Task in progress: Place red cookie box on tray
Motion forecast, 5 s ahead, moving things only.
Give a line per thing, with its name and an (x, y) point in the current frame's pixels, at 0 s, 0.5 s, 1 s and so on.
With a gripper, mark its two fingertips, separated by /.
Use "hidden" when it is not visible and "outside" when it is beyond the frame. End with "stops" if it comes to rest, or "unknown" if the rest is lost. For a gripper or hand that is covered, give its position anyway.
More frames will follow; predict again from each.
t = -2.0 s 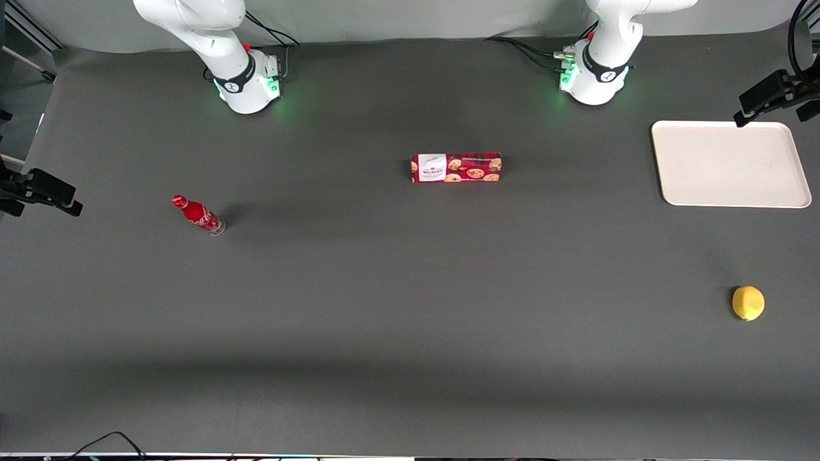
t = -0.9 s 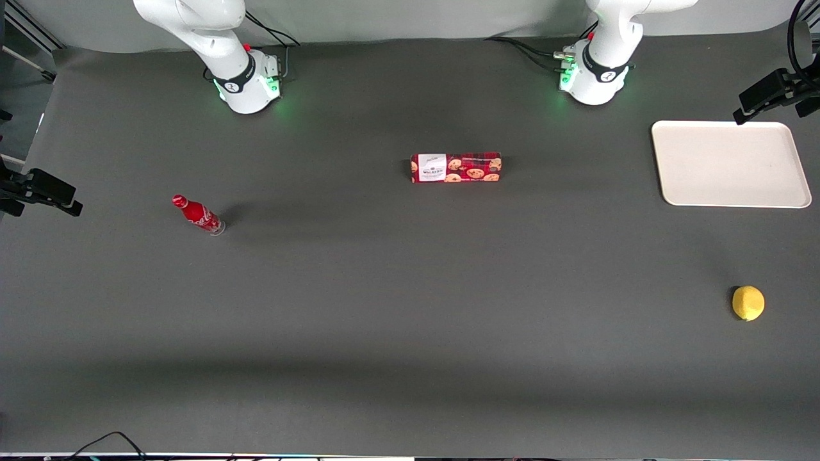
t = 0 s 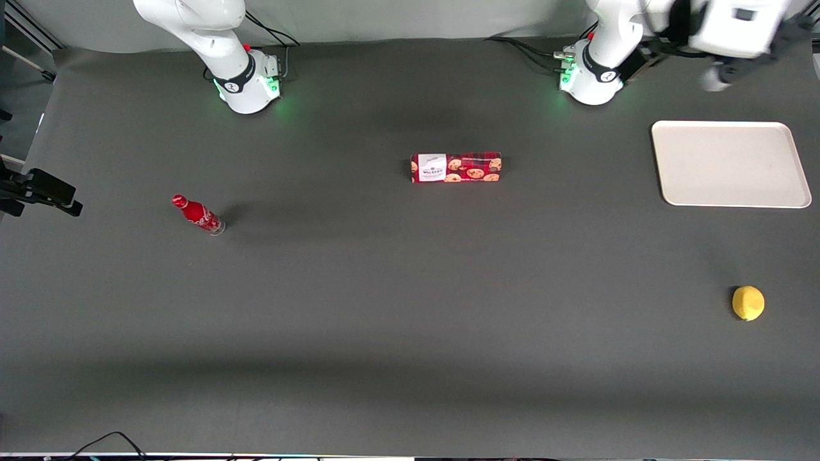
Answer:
red cookie box: (456, 168) (456, 168) (456, 168) (456, 168) (456, 168) (456, 168) (456, 168) (456, 168) (460, 176) (479, 186) (523, 150)
right gripper: (624, 81)/(620, 72) (565, 116)/(563, 105) (506, 151)/(507, 139) (476, 169)/(477, 154) (467, 173)/(469, 154) (458, 176)/(461, 155) (454, 179)/(456, 156) (454, 177)/(456, 159) (458, 183)/(461, 167) (474, 195)/(479, 178) (516, 163)/(525, 143)

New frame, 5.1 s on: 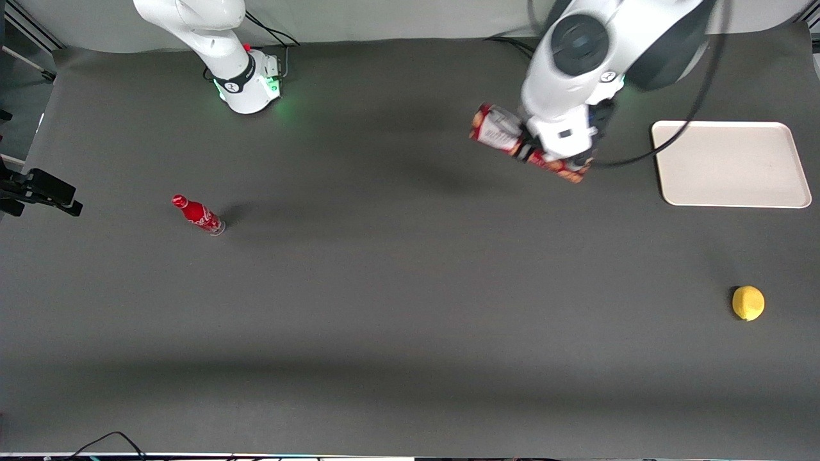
red cookie box: (530, 143) (639, 70) (784, 42) hidden hidden hidden (816, 152) (809, 149) (797, 153) stops
right gripper: (523, 158)/(533, 137) (632, 80)/(654, 57) (788, 48)/(815, 29) outside outside outside (812, 148)/(819, 144) (805, 144)/(819, 139) (794, 143)/(819, 138) (806, 151)/(819, 144) outside

